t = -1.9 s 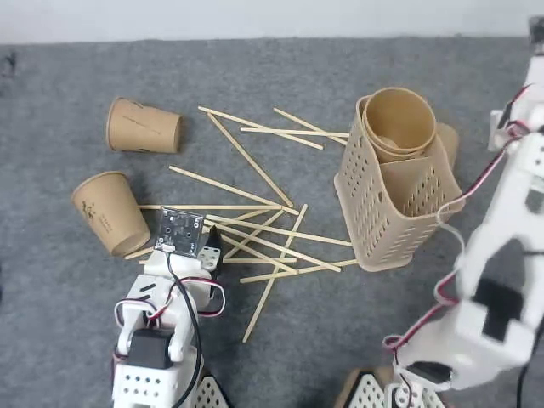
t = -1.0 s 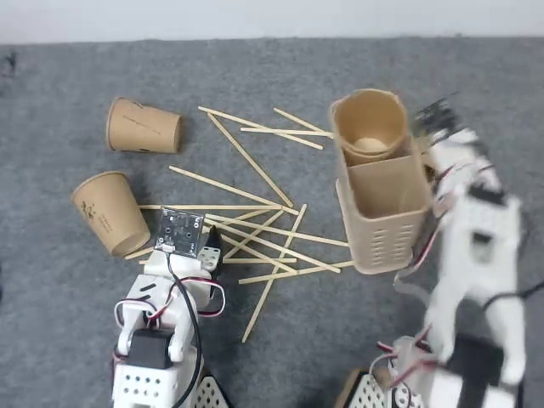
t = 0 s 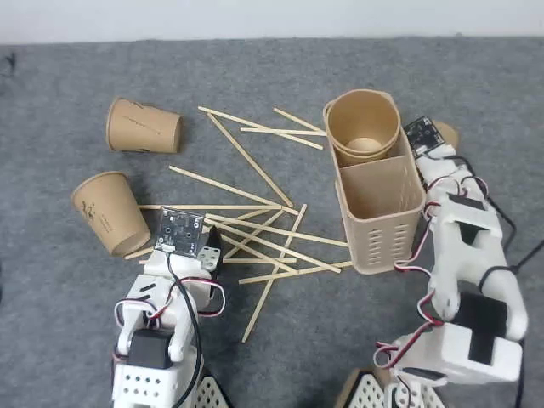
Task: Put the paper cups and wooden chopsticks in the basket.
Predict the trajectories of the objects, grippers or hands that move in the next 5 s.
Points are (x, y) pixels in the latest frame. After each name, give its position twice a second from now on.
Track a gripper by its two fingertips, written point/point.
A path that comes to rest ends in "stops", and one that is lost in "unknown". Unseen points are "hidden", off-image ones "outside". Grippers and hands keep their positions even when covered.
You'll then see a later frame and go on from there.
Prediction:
beige plastic basket: (377, 189) (383, 190) (388, 192) stops
stack of brown paper cups: (363, 131) (375, 132) (388, 132) (395, 133) stops
brown paper cup: (433, 158) (449, 152) (465, 145) (465, 139) (441, 135) (417, 130) (409, 132) (410, 133) (399, 124) stops
right gripper: (430, 178)/(445, 173) (450, 171)/(462, 168) (469, 163)/(479, 163) (475, 155)/(483, 156) (459, 146)/(468, 148) (443, 137)/(453, 139) (438, 134)/(448, 136) (439, 132)/(458, 134) (423, 122)/(454, 124) (415, 122)/(444, 124) (421, 125)/(447, 126)

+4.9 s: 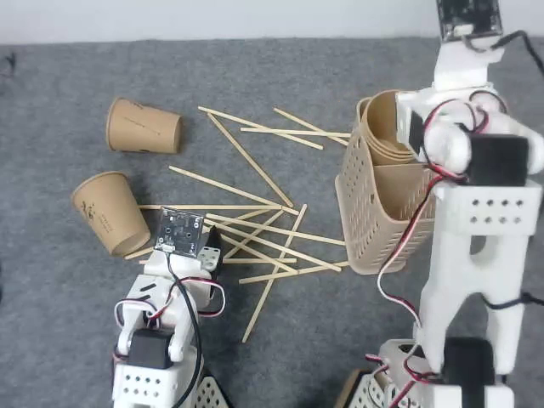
beige plastic basket: (391, 193) (395, 193) (410, 181) (424, 168) (432, 163) (434, 163) stops
stack of brown paper cups: (395, 133) (402, 133) (418, 123) (434, 112) (444, 108) (451, 107) (456, 107) stops
brown paper cup: (399, 124) (407, 126) (423, 115) (438, 105) (448, 100) (455, 100) (460, 99) stops
wooden chopstick: (280, 231) (280, 231) (280, 231) (280, 231) (280, 231) (280, 231) (280, 231) (280, 231) (280, 232) (279, 233) (299, 173)
wooden chopstick: (273, 246) (273, 246) (272, 244) (271, 242) (271, 241) (271, 241) (271, 241) (271, 241) (270, 238) (272, 235) (292, 176)
left gripper: (180, 223)/(214, 226) (180, 223)/(214, 226) (180, 223)/(214, 226) (180, 223)/(214, 226) (176, 223)/(210, 225) (168, 223)/(202, 224) (162, 223)/(197, 224) (165, 222)/(200, 224) stops
right gripper: (418, 126)/(447, 126) (434, 123)/(445, 125) (447, 116)/(458, 118) (460, 108)/(472, 111) (428, 124)/(442, 122) (364, 155)/(381, 146) (309, 188)/(328, 172) (290, 227)/(305, 208) (282, 246)/(291, 231) (286, 241)/(290, 234) (307, 186)/(312, 180)

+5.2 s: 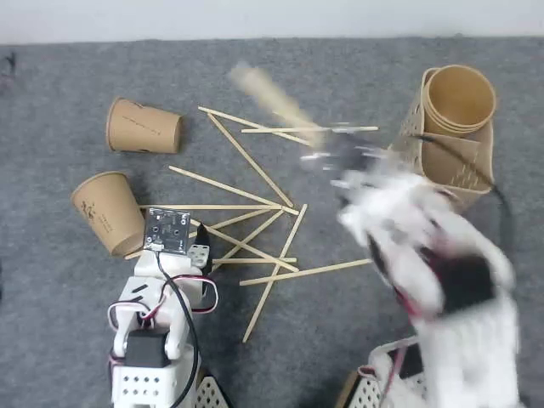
brown paper cup: (111, 212) (111, 212) (111, 212) (111, 212) (111, 212) (111, 212) (111, 212) (111, 212) (111, 212) (111, 212) (129, 218)
wooden chopstick: (311, 133) (385, 119) (458, 106) (448, 123) (437, 140) (428, 153) stops
wooden chopstick: (304, 136) (379, 123) (454, 110) (443, 124) (432, 137) (423, 148) stops
left gripper: (167, 222)/(201, 224) (167, 222)/(201, 224) (167, 222)/(201, 224) (165, 222)/(200, 224) (163, 222)/(198, 224) (148, 221)/(183, 220) (88, 211)/(123, 199) (52, 185)/(86, 172) (39, 148)/(44, 166) (47, 137)/(47, 160) (110, 147)/(112, 173)
right gripper: (321, 150)/(328, 143) (383, 136)/(395, 133) (445, 122)/(462, 124) (398, 151)/(416, 147) (351, 179)/(370, 169) (312, 208)/(332, 193) (307, 229)/(326, 215) (306, 229)/(325, 215) (306, 229)/(325, 215) (306, 229)/(325, 215) (308, 223)/(327, 208)

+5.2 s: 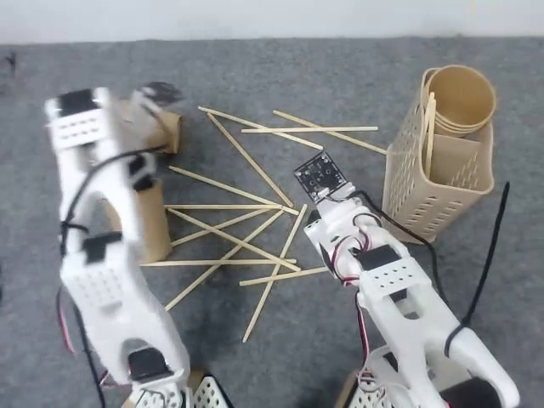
brown paper cup: (139, 220) (185, 215) (203, 226) (205, 248) (205, 248) (205, 248) (196, 244) (188, 240) (192, 220) (203, 223) (203, 223)
wooden chopstick: (234, 240) (234, 242) (234, 241) (235, 237) (235, 237) (235, 237) (232, 227) (230, 216) (241, 184) stops
wooden chopstick: (210, 207) (209, 206) (209, 205) (209, 205) (209, 205) (209, 205) (209, 201) (209, 197) (209, 190) stops
wooden chopstick: (197, 233) (198, 235) (198, 235) (198, 235) (198, 235) (198, 235) (194, 231) (190, 227) (188, 219) stops
wooden chopstick: (218, 262) (218, 262) (218, 266) (218, 272) (218, 272) (218, 272) (219, 276) (220, 280) stops
left gripper: (140, 153)/(143, 180) (146, 183)/(154, 206) (120, 204)/(134, 216) (109, 229)/(122, 231) (92, 270)/(104, 267) stops
right gripper: (309, 219)/(328, 205) (309, 218)/(328, 203) (288, 229)/(305, 212) (253, 248)/(267, 228) (223, 245)/(238, 221) (223, 251)/(238, 228) (220, 242)/(234, 223) (218, 234)/(230, 218) (233, 208)/(244, 197) (266, 172)/(286, 156) (232, 210)/(249, 189)

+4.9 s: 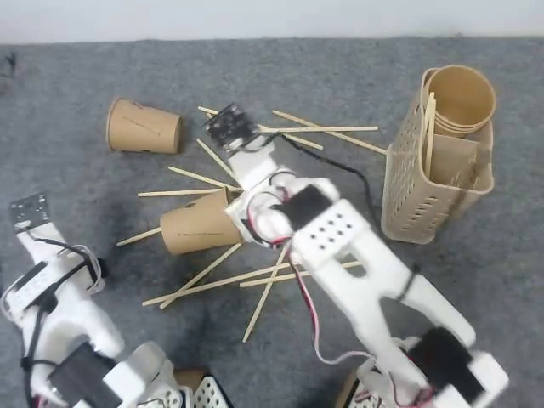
brown paper cup: (203, 223) (202, 221) (198, 210) (197, 187) (298, 82) (486, 56) (499, 88) (508, 82) (491, 82) (478, 86) (465, 91)
right gripper: (236, 207)/(253, 187) (221, 215)/(235, 197) (222, 209)/(229, 199) (218, 190)/(224, 183) (321, 116)/(330, 110) (484, 121)/(500, 119) (525, 133)/(534, 127) (527, 107)/(536, 100) (515, 102)/(524, 95) (509, 100)/(527, 82) (503, 99)/(530, 69)

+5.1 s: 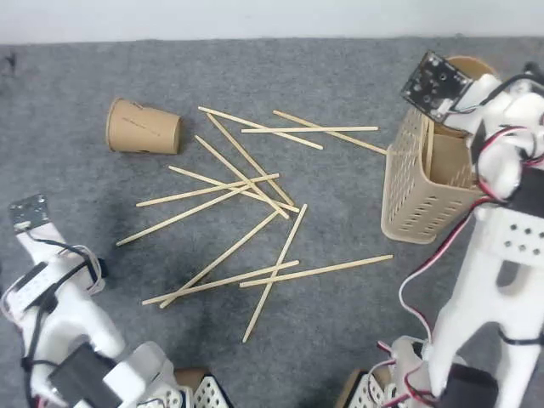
brown paper cup: (142, 127) (142, 127) (142, 127) (142, 127) (142, 127) (142, 127) (142, 127) (142, 127) (175, 126) (230, 124) (258, 132)
wooden chopstick: (241, 177) (241, 177) (241, 177) (241, 177) (241, 177) (241, 177) (241, 177) (241, 177) (246, 173) (254, 166) (254, 166)
left gripper: (90, 272)/(103, 267) (90, 272)/(103, 267) (90, 272)/(103, 267) (90, 272)/(103, 267) (92, 262)/(105, 257) (76, 190)/(91, 182) (60, 117)/(76, 107) (72, 118)/(87, 110) (118, 117)/(133, 113) (185, 117)/(201, 117) (241, 117)/(258, 119)
right gripper: (502, 99)/(530, 66) (476, 102)/(502, 82) (454, 95)/(481, 84) (439, 75)/(473, 65) (337, 168)/(367, 153) (322, 207)/(349, 190) (308, 245)/(332, 228) (307, 246)/(331, 229) stops

